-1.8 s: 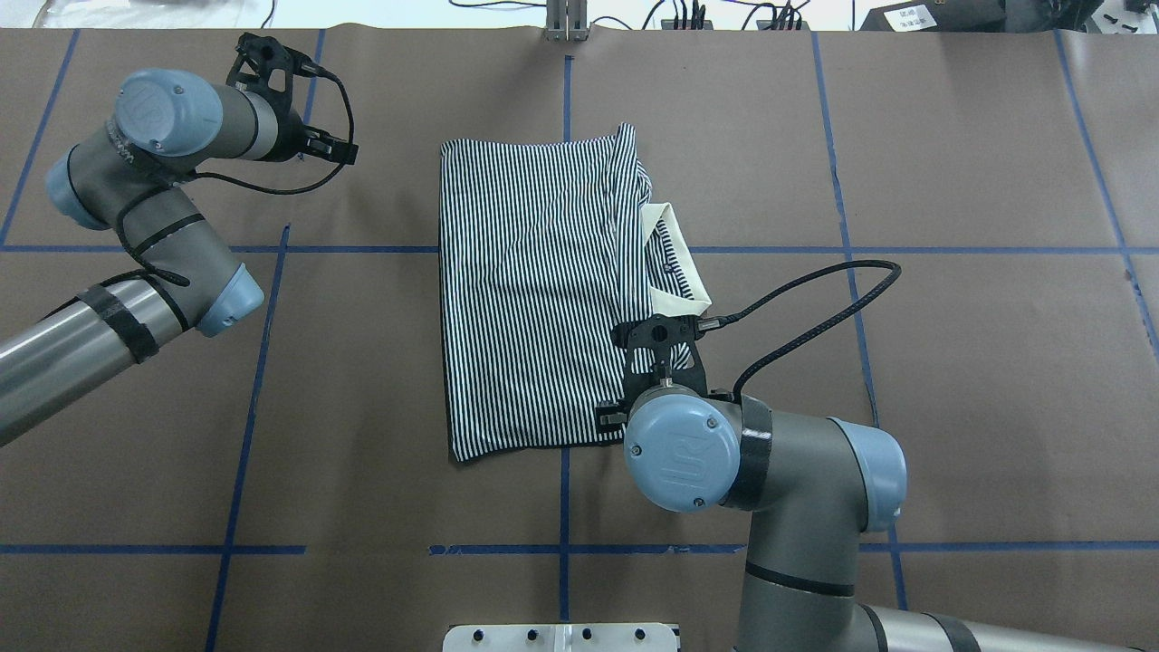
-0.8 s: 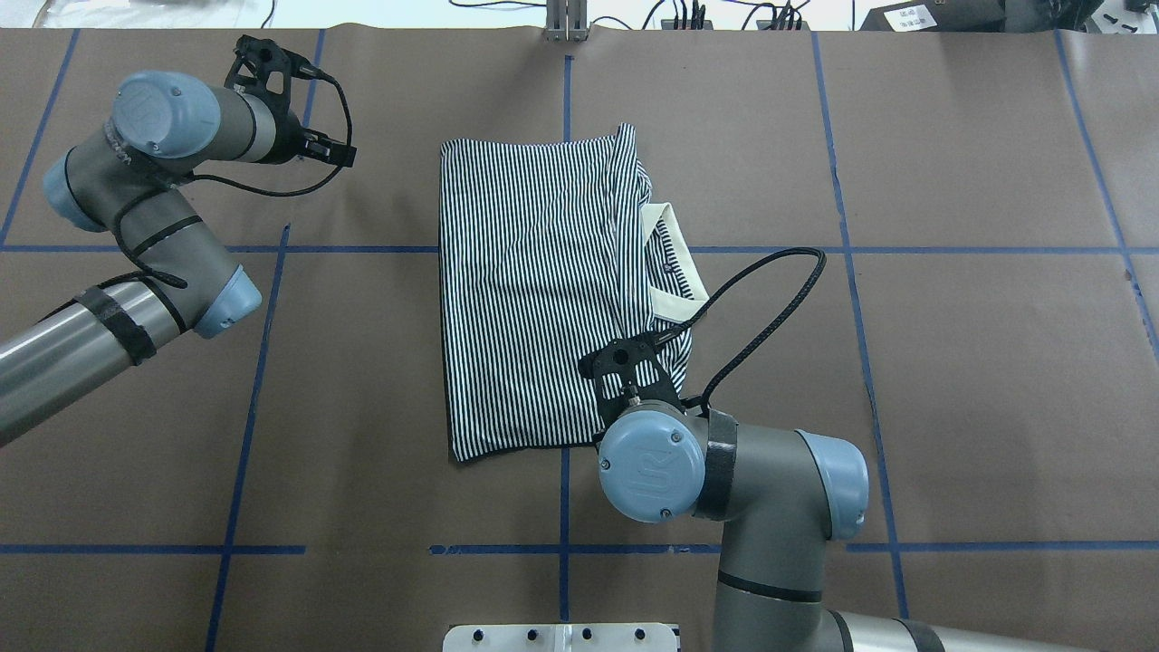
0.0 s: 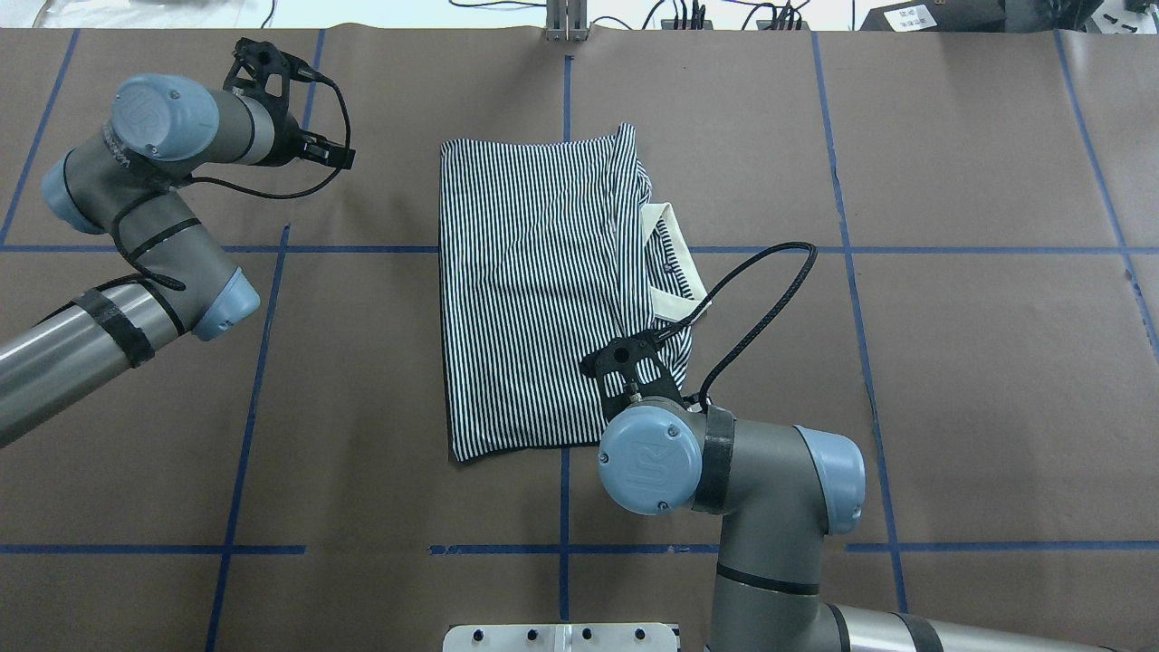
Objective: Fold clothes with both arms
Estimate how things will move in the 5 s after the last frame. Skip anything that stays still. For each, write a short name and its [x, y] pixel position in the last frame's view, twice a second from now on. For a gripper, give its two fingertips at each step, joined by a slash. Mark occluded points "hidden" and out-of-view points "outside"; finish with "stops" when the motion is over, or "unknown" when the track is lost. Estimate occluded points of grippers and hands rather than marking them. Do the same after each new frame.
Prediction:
robot's right gripper: [660, 413]/[660, 413] [693, 410]/[693, 410] [706, 430]/[713, 428] [682, 430]/[732, 416] [645, 410]/[711, 393] [664, 422]/[686, 416] [675, 429]/[676, 429] [698, 416]/[698, 416] [718, 433]/[719, 433] [701, 426]/[734, 416] [661, 351]/[727, 334]

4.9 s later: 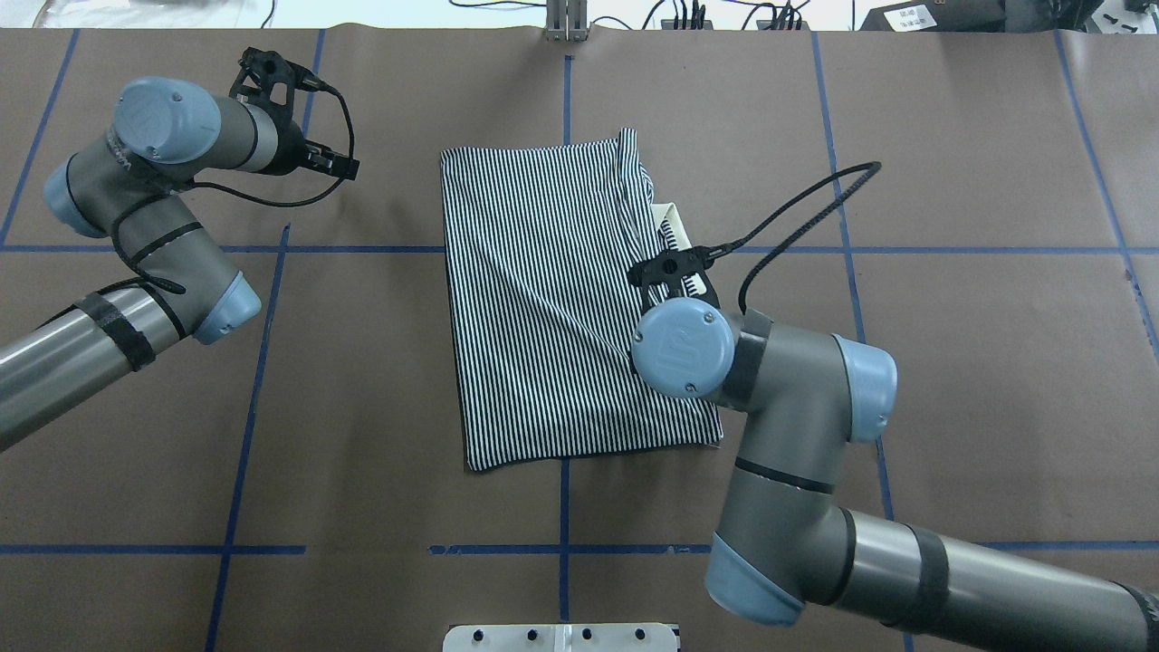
striped shirt with white collar: [570, 304] [570, 304] [570, 304] [599, 303] [612, 302] stops
robot's left gripper: [298, 145]/[353, 167] [301, 149]/[355, 170] [300, 149]/[355, 171] [300, 150]/[355, 171] [301, 149]/[356, 171] [306, 145]/[361, 167] [321, 134]/[376, 156] [381, 177]/[438, 183] [456, 328]/[518, 322] [509, 432]/[547, 418] [524, 454]/[553, 443]
robot's right gripper: [665, 361]/[731, 344] [652, 327]/[715, 311] [664, 325]/[727, 307] [714, 301]/[776, 280] [745, 275]/[809, 253] [712, 231]/[777, 212] [666, 206]/[730, 193] [689, 168]/[756, 164] [748, 174]/[816, 173] [762, 179]/[830, 179] [767, 182]/[835, 182]

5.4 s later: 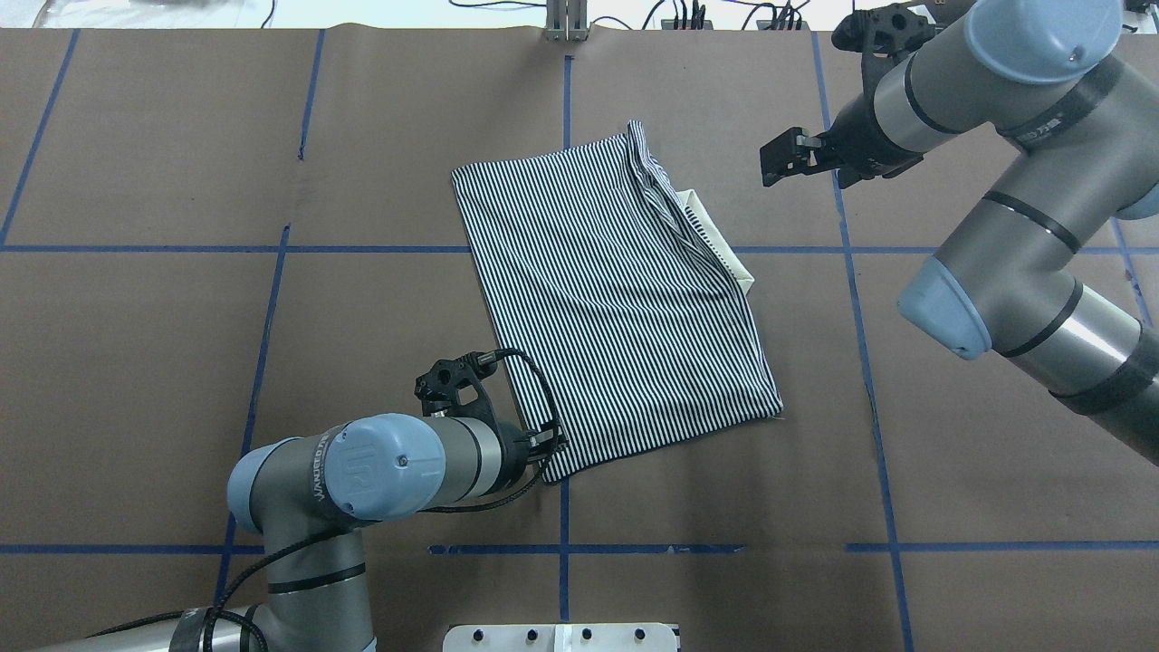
striped shirt with white collar: [614, 302] [614, 302] [614, 302] [614, 302] [614, 302] [607, 304] [592, 310] [570, 326] stops
robot's left gripper: [531, 454]/[559, 442] [538, 452]/[566, 441] [536, 453]/[564, 442] [542, 451]/[564, 442] [552, 447]/[553, 446] [531, 443]/[532, 443] [496, 446]/[497, 446] [452, 455]/[452, 455] [450, 463]/[451, 463] stops
robot's right gripper: [766, 180]/[835, 182] [767, 179]/[836, 182] [766, 180]/[835, 182] [766, 180]/[835, 183] [767, 180]/[836, 182] [749, 192]/[819, 206] [681, 263]/[749, 289] [643, 342]/[702, 374] [656, 399]/[710, 428] [656, 437]/[709, 463] [660, 437]/[707, 459]

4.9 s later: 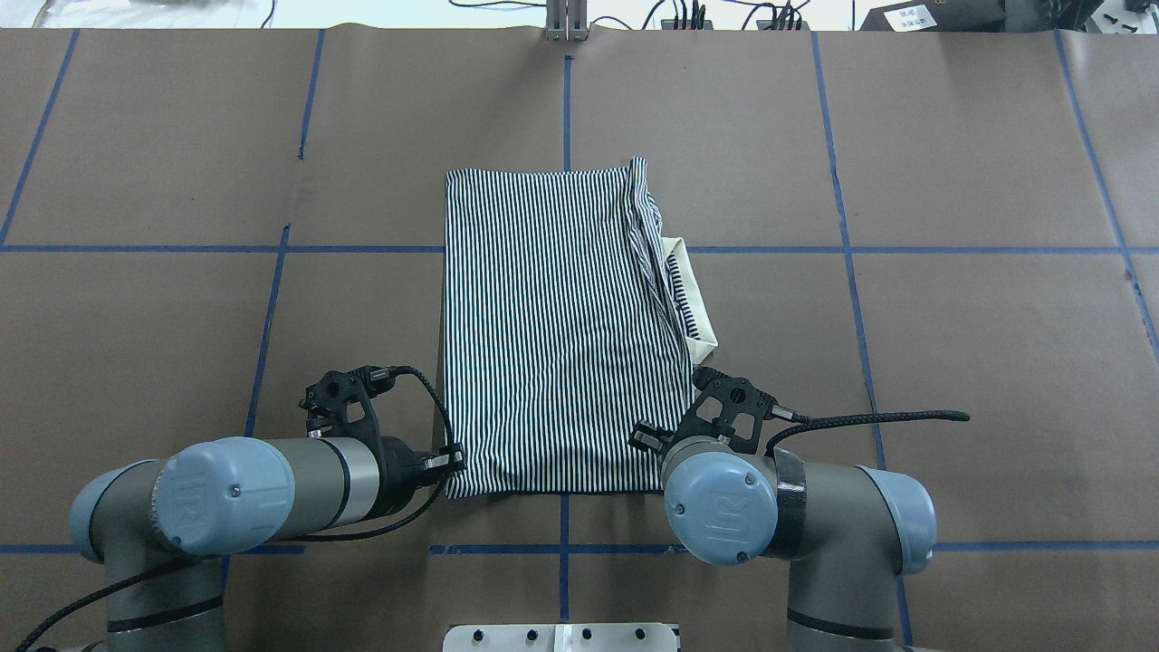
striped shirt with white collar: [565, 333] [565, 333] [565, 333] [565, 333] [565, 333] [561, 342] [546, 369] [525, 400] [514, 400] [510, 384] [506, 368]
robot's left gripper: [456, 465]/[457, 465] [457, 465]/[458, 464] [457, 465]/[458, 464] [458, 466]/[458, 465] [459, 466]/[460, 466] [461, 467]/[461, 467] [435, 488]/[436, 488] [408, 485]/[409, 485] [413, 359]/[414, 359] [411, 274]/[412, 274] [411, 256]/[412, 256]
robot's right gripper: [660, 436]/[707, 459] [660, 440]/[705, 461] [660, 444]/[703, 463] [673, 452]/[678, 454] [675, 450]/[675, 450] [675, 442]/[676, 442] [685, 448]/[685, 449] [671, 456]/[671, 456] [624, 393]/[625, 393] [592, 309]/[593, 309] [588, 266]/[588, 266]

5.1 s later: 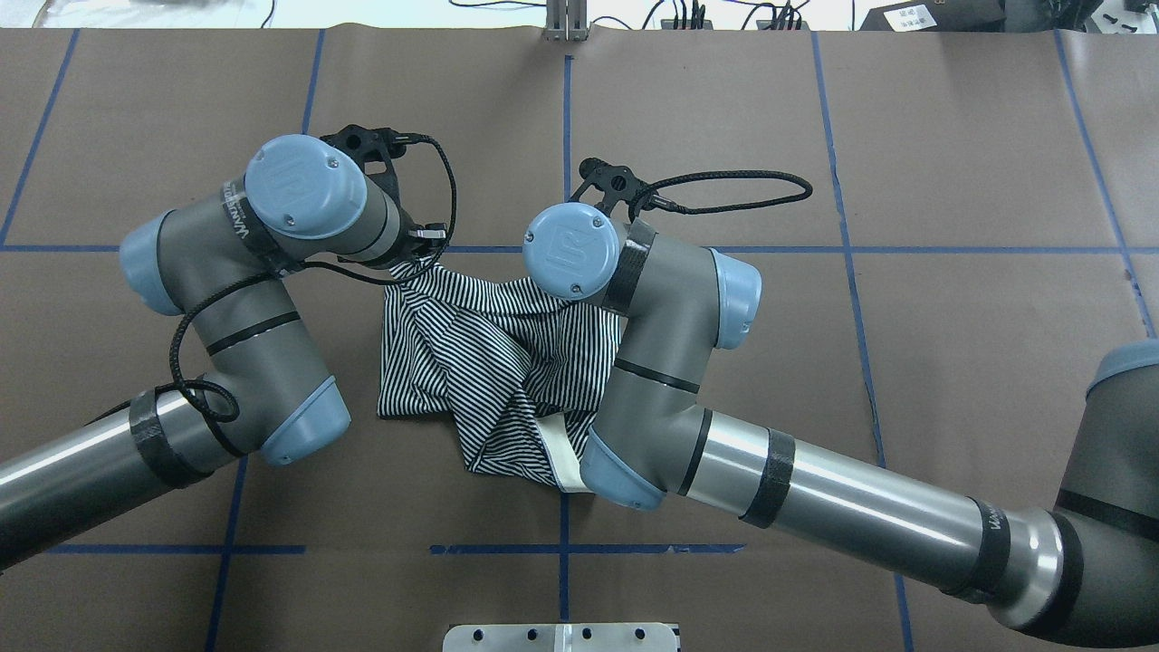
robot's left gripper: [413, 255]/[414, 255] [409, 252]/[421, 251] [325, 209]/[388, 221] [312, 203]/[379, 218] stops
robot's right gripper: [590, 263]/[590, 264] [584, 254]/[601, 261] [544, 242]/[609, 267] [524, 373]/[596, 390] [547, 457]/[595, 457] [555, 467]/[594, 463] [551, 480]/[588, 474] [550, 488]/[586, 482] [552, 485]/[588, 476] [541, 486]/[600, 471] [561, 481]/[588, 474]

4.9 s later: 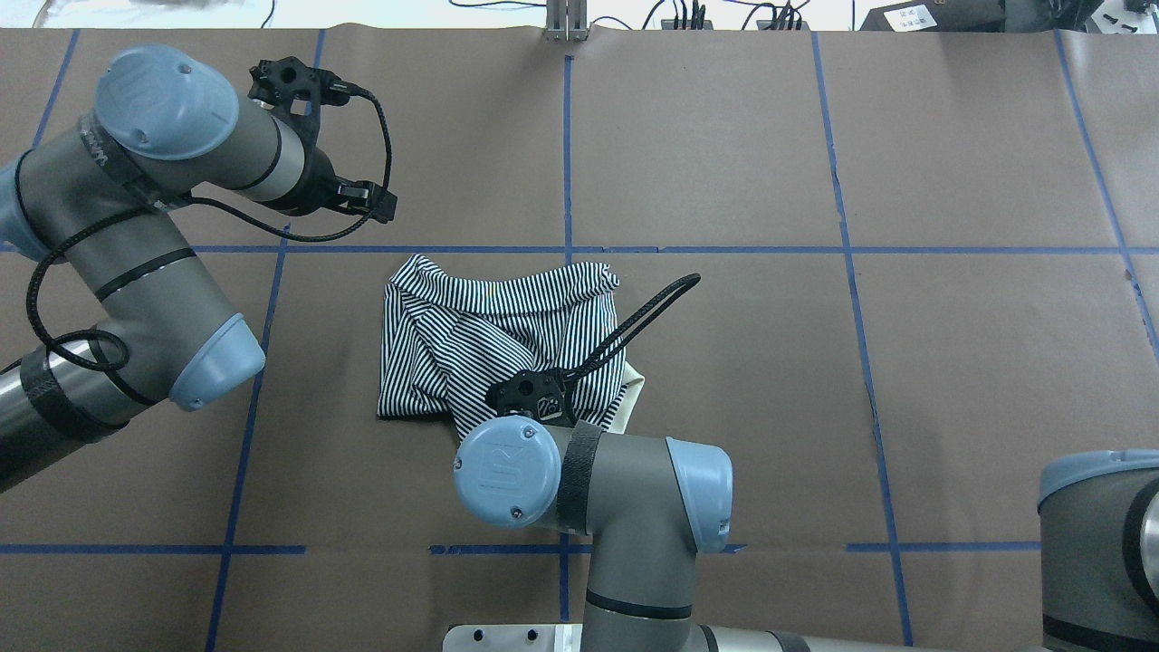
striped shirt with white collar: [509, 366] [503, 339] [500, 317] [500, 301] [502, 280] [504, 268] stops
robot's left gripper: [317, 202]/[385, 215] [316, 200]/[384, 214] [316, 201]/[384, 214] [315, 202]/[384, 213] [312, 207]/[382, 214] [281, 204]/[350, 220] [249, 200]/[317, 219] [291, 193]/[361, 200] [428, 195]/[497, 198] [526, 200]/[592, 212] [500, 160]/[566, 171]
robot's right gripper: [561, 482]/[587, 474] [584, 431]/[585, 431] [601, 333]/[603, 333] [580, 259]/[581, 259] [558, 195]/[559, 195] [503, 163]/[525, 159] [461, 147]/[501, 142] [538, 100]/[612, 93] [709, 71]/[778, 57] [775, 76]/[839, 63] [831, 87]/[898, 77]

